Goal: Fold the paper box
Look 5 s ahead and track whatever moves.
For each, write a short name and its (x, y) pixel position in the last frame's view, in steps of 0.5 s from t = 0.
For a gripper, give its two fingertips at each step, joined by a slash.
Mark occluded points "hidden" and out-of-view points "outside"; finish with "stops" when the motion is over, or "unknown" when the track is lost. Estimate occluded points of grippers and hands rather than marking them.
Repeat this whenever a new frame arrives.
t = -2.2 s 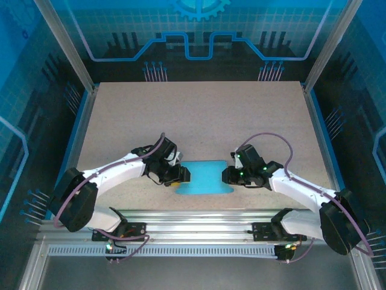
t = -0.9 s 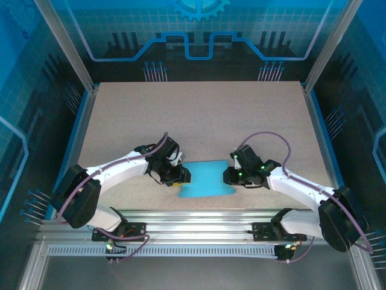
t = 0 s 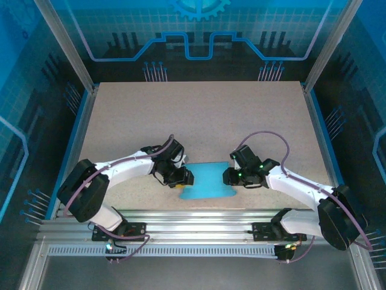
light blue paper box: (207, 181) (207, 181) (208, 181) (209, 178) (208, 174) (207, 174) (207, 174) (208, 173) (209, 171) stops
robot's left gripper: (185, 186)/(192, 185) (185, 186)/(193, 185) (189, 187)/(196, 187) (189, 186)/(196, 186) (188, 177)/(197, 177) (180, 182)/(192, 182) (181, 184)/(194, 183) (183, 183)/(195, 182) (184, 175)/(196, 173) (184, 173)/(197, 170) (186, 173)/(199, 167)
robot's right gripper: (225, 179)/(232, 179) (220, 177)/(227, 177) (221, 186)/(227, 185) (220, 182)/(227, 181) (217, 175)/(227, 174) (217, 178)/(234, 177) (215, 179)/(231, 178) (215, 179)/(231, 177) (218, 173)/(235, 173) (218, 169)/(235, 170) (220, 168)/(237, 171)

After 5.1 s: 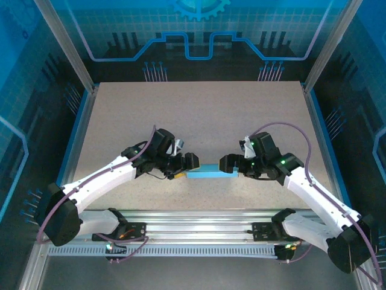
light blue paper box: (211, 171) (212, 171) (212, 172) (212, 171) (212, 169) (212, 168) (211, 166) (211, 163) stops
robot's left gripper: (186, 173)/(199, 167) (187, 172)/(200, 163) (186, 173)/(201, 162) (186, 173)/(201, 161) (187, 170)/(202, 158) (187, 166)/(202, 154) (186, 163)/(201, 151) (186, 159)/(201, 146) stops
robot's right gripper: (220, 166)/(237, 170) (220, 167)/(238, 172) (219, 162)/(237, 168) (219, 160)/(236, 167) (220, 158)/(237, 165) (220, 158)/(237, 165) (220, 156)/(236, 163) (220, 151)/(236, 159) stops

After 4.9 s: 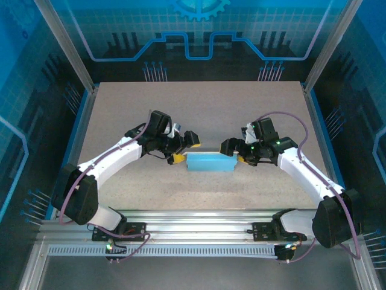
robot's left gripper: (185, 157)/(199, 145) (177, 152)/(193, 145) (174, 152)/(183, 152) (178, 153)/(187, 155) (182, 154)/(189, 156) (182, 154)/(187, 156) (185, 154)/(187, 155) (185, 154)/(186, 154) (185, 154)/(186, 155) stops
robot's right gripper: (222, 151)/(238, 158) (227, 150)/(244, 153) (233, 154)/(242, 153) (237, 156)/(243, 154) (238, 155)/(241, 154) (238, 155)/(240, 155) (238, 155)/(238, 155) (238, 155)/(238, 155) (237, 155)/(238, 155) (236, 154)/(237, 154) (237, 160)/(237, 160)

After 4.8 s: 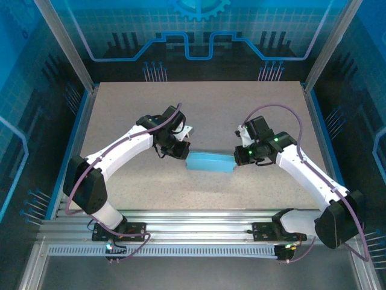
robot's left gripper: (185, 157)/(186, 157) (186, 157)/(187, 158) (187, 158)/(187, 158) (187, 158)/(189, 159) (185, 158)/(192, 160) (193, 151)/(199, 153) (193, 154)/(199, 155) (193, 154)/(199, 155) (193, 154)/(198, 155) (193, 154)/(198, 155) (193, 147)/(201, 149)
robot's right gripper: (237, 158)/(237, 158) (236, 160)/(240, 159) (234, 150)/(236, 150) (233, 155)/(234, 154) (233, 156)/(234, 156) (233, 157)/(234, 157) (232, 157)/(233, 157) (234, 147)/(235, 147) (232, 152)/(233, 152) (232, 152)/(233, 152) (222, 147)/(230, 144)

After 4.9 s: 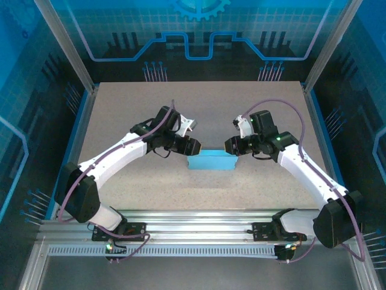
light blue paper box: (212, 159) (212, 159) (212, 159) (212, 160) (211, 164) (210, 153) (211, 143) (211, 142) (210, 144) stops
robot's left gripper: (193, 148)/(200, 150) (178, 144)/(194, 150) (163, 158)/(177, 169) (163, 162)/(177, 172) (163, 162)/(178, 172) (163, 162)/(177, 172) (161, 160)/(176, 171) (160, 159)/(176, 169) (161, 159)/(177, 168) (155, 152)/(175, 157) (143, 143)/(165, 146)
robot's right gripper: (225, 147)/(229, 146) (208, 155)/(221, 140) (202, 160)/(209, 145) (203, 162)/(207, 153) (205, 165)/(207, 158) (207, 156)/(209, 151) (205, 141)/(207, 135) (200, 147)/(203, 136) (197, 157)/(203, 143) (209, 155)/(226, 141) (243, 145)/(264, 142)

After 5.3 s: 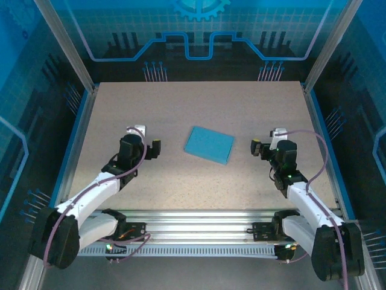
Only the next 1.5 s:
robot's left gripper: (133, 139)/(155, 141) (134, 138)/(155, 141) (127, 136)/(147, 137) (128, 135)/(147, 135)
robot's right gripper: (256, 140)/(278, 140) (256, 140)/(277, 139) (251, 139)/(272, 137) (252, 135)/(273, 134)

